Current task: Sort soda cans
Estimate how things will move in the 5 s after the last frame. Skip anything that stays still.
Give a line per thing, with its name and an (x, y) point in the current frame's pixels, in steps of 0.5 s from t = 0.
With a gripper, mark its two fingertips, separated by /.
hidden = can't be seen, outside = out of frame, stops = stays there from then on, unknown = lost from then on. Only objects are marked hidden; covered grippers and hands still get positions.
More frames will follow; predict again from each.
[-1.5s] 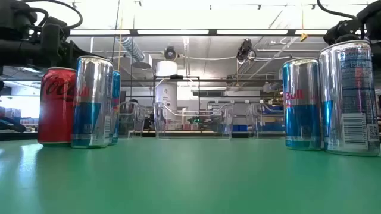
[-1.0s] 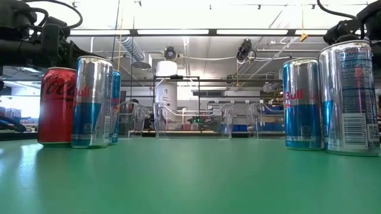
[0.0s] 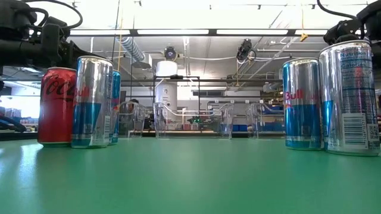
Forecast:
robot's left gripper: (107, 62)/(107, 61) (107, 62)/(107, 61) (107, 56)/(107, 55) (107, 55)/(107, 55) (107, 50)/(107, 49) (100, 14)/(100, 14) (121, 24)/(120, 24) (129, 21)/(129, 20) (111, 44)/(111, 43) (77, 43)/(77, 43) (63, 50)/(61, 45)

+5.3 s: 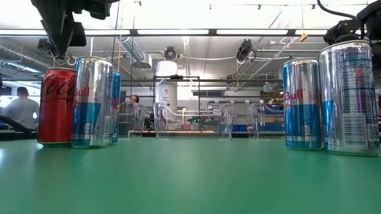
red Coca-Cola can: (58, 107) (58, 107) (58, 107) (58, 107) (58, 107) (59, 107) (56, 107) (56, 106) (56, 106) (56, 106) (56, 79)
robot's left gripper: (64, 52)/(57, 35) (62, 69)/(51, 52) (69, 71)/(59, 55) (70, 80)/(56, 69) (69, 94)/(50, 89) (54, 94)/(40, 92) (47, 92)/(33, 88) (55, 94)/(32, 87) (64, 95)/(44, 89) (67, 95)/(49, 89) (60, 81)/(41, 73)

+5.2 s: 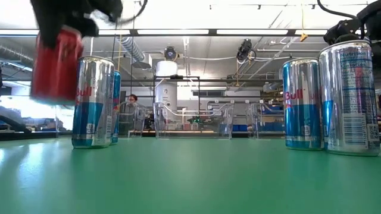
red Coca-Cola can: (57, 65) (96, 43) (115, 53) (121, 83) (128, 109) (133, 114) (133, 116) stops
blue and silver Red Bull can: (93, 102) (134, 121) (153, 129) (157, 130) (160, 131) stops
blue and silver Red Bull can: (105, 108) hidden hidden hidden (142, 130) stops
robot's left gripper: (67, 57)/(51, 44) (104, 28)/(106, 14) (109, 44)/(118, 40) (115, 71)/(125, 69) (123, 101)/(131, 102) (128, 105)/(137, 104) (129, 107)/(139, 105) (130, 107)/(140, 105) (130, 104)/(139, 103) (147, 88)/(154, 85) (183, 45)/(184, 43)

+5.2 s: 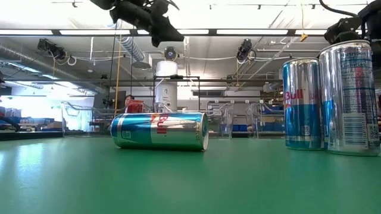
blue and silver Red Bull can: (142, 130) (142, 130) (142, 130) (142, 130) (142, 130) (142, 130) (142, 130) (172, 123) (202, 116) (232, 109) (253, 111)
robot's left gripper: (184, 39)/(184, 38) (181, 30)/(181, 29) (169, 35)/(169, 35) (161, 34)/(161, 34) (155, 30)/(155, 30) (148, 27)/(148, 27) (148, 30)/(147, 30) (147, 33)/(146, 33) stops
robot's right gripper: (289, 72)/(289, 72) (289, 72)/(289, 72) (288, 44)/(288, 45) (284, 29)/(284, 30) (227, 25)/(227, 29) (192, 73)/(190, 78) (178, 113)/(175, 113) (179, 137)/(176, 135) (201, 110)/(198, 108) (252, 101)/(242, 96) (270, 95)/(257, 92)

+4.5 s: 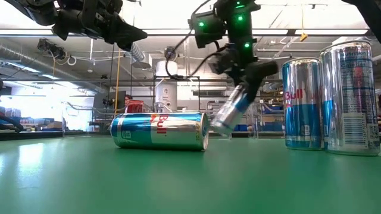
blue and silver Red Bull can: (232, 109) (253, 111) (265, 113) (261, 113) (257, 114) (255, 114) (255, 114) (253, 110) (241, 94) (212, 74) (219, 102)
robot's left gripper: (147, 35)/(147, 34) (147, 35)/(147, 34) (147, 35)/(147, 35) (146, 38)/(146, 38) (146, 38)/(146, 37) (147, 37)/(146, 37) (147, 37)/(146, 37) (146, 39)/(146, 39) (147, 42)/(147, 42) stops
robot's right gripper: (252, 101)/(242, 96) (270, 95)/(257, 92) (281, 101)/(265, 98) (278, 104)/(259, 100) (268, 96)/(249, 91) (260, 84)/(246, 83) (254, 84)/(247, 86) (258, 95)/(252, 97) (242, 73)/(237, 75) (217, 64)/(216, 63) (222, 91)/(221, 90)

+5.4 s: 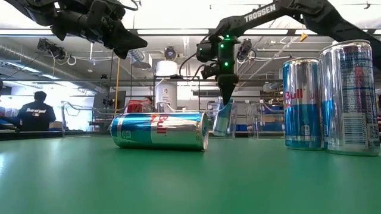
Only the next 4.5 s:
blue and silver Red Bull can: (160, 131) (160, 131) (160, 131) (160, 131) (160, 131) (160, 131) (160, 131) (161, 129) (162, 117) (164, 106)
robot's left gripper: (147, 44)/(147, 44) (147, 45)/(147, 45) (146, 47)/(146, 47) (146, 47)/(146, 47) (145, 47)/(145, 47) (144, 44)/(144, 43) (141, 43)/(141, 43) (140, 39)/(140, 38) (137, 37)/(136, 36) (127, 31)/(127, 31)
robot's right gripper: (225, 105)/(223, 103) (220, 105)/(219, 102) (222, 104)/(220, 99) (221, 96)/(219, 91) (216, 75)/(216, 79) (202, 85)/(201, 90) (182, 90)/(186, 98) (176, 131)/(191, 132) (191, 149)/(199, 146) (207, 108)/(207, 107)

